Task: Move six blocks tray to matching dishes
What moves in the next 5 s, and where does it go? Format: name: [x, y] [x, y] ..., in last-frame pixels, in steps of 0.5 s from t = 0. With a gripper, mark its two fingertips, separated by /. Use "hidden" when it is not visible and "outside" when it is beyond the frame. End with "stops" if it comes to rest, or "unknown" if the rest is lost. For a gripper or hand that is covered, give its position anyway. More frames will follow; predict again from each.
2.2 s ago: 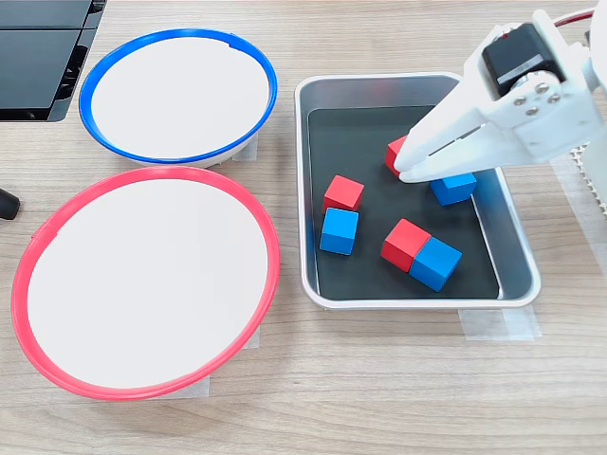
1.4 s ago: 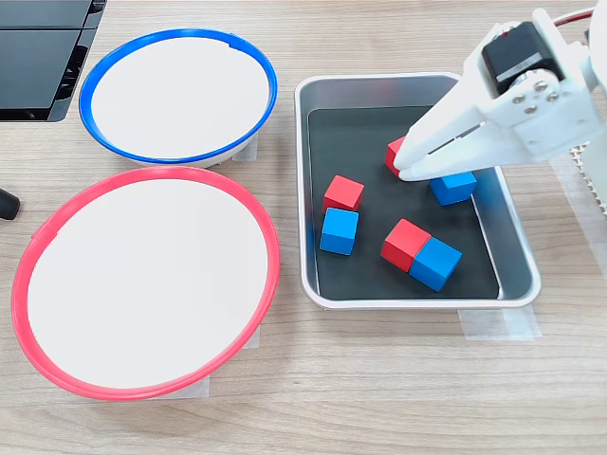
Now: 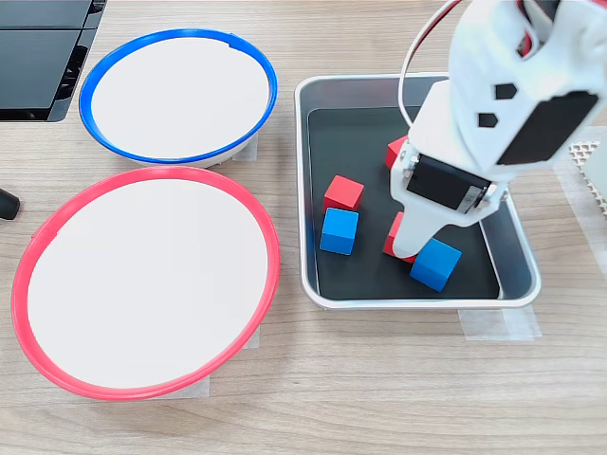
red block: [406, 238] [268, 279] [180, 292] [173, 275] stops
blue block: [435, 264] [435, 264] [435, 264] [435, 264] [435, 246] [367, 185] [202, 95] [165, 121] stops
gripper: [411, 233]/[404, 249] [197, 225]/[179, 233] [237, 247]/[232, 251] [440, 191]/[426, 230] [444, 235]/[434, 266] [362, 134]/[354, 144] [206, 89]/[193, 99] [325, 100]/[325, 100] [354, 158]/[351, 162] [378, 185]/[335, 174] [385, 194]/[335, 178]

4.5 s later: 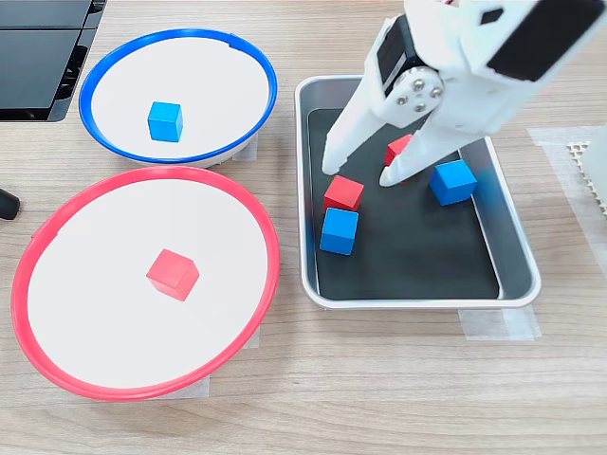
red block: [342, 196] [351, 201] [360, 206] [368, 212] [375, 219] [391, 225] [437, 232] [340, 255] [242, 278] [145, 301] [145, 301]
blue block: [339, 231] [339, 231] [339, 231] [338, 231] [337, 231] [337, 231] [337, 231] [337, 231] [337, 231] [337, 231] [364, 213]
gripper: [378, 185]/[335, 174] [385, 194]/[335, 178] [372, 201]/[355, 197] [415, 199]/[382, 201] [410, 223]/[367, 239] [398, 202]/[369, 223] [432, 214]/[424, 226] [190, 229]/[171, 233] [260, 215]/[255, 218] [344, 188]/[338, 224] [345, 225]/[342, 248]

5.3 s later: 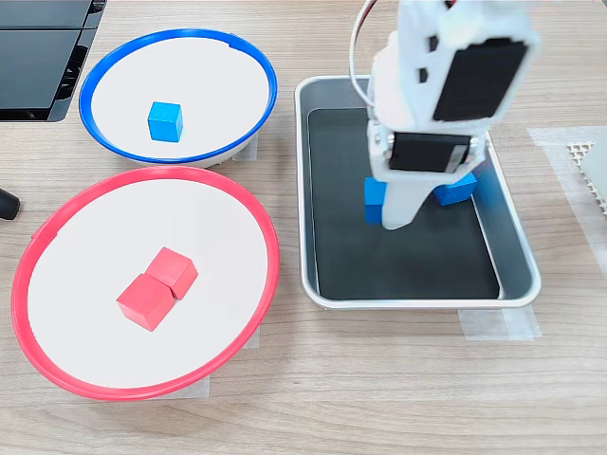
blue block: [382, 200] [303, 109] [207, 106] [194, 105] [194, 105] [194, 105] [194, 105] hidden [194, 105] stops
red block: hidden [406, 156] [406, 156] [406, 156] [406, 157] [386, 149] [290, 162] [188, 267] [186, 302] stops
gripper: [389, 201]/[390, 216] [216, 77]/[202, 77] [266, 74]/[264, 74] [402, 116]/[381, 118] [440, 150]/[403, 165] [409, 153]/[396, 160] [248, 151]/[229, 152] [219, 253]/[182, 274] [420, 123]/[420, 124] [428, 126]/[440, 146] [457, 150]/[472, 180]

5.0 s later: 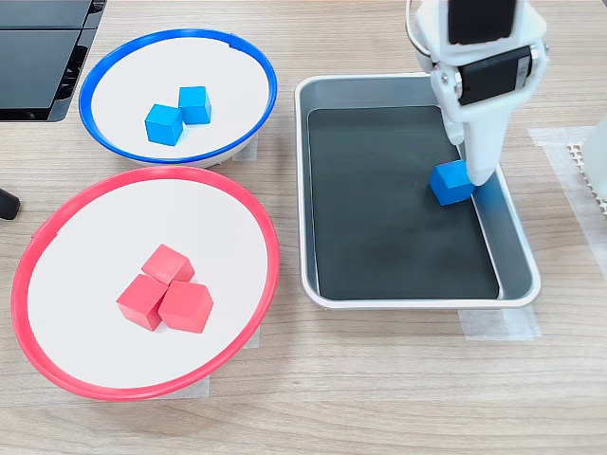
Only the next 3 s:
blue block: [452, 182] [452, 182] [346, 142] [195, 83] [211, 120] stops
gripper: [459, 149]/[474, 178] [438, 171]/[454, 199] [354, 141]/[353, 153] [174, 68]/[152, 74] outside [369, 126]/[369, 126] [405, 139]/[405, 139]

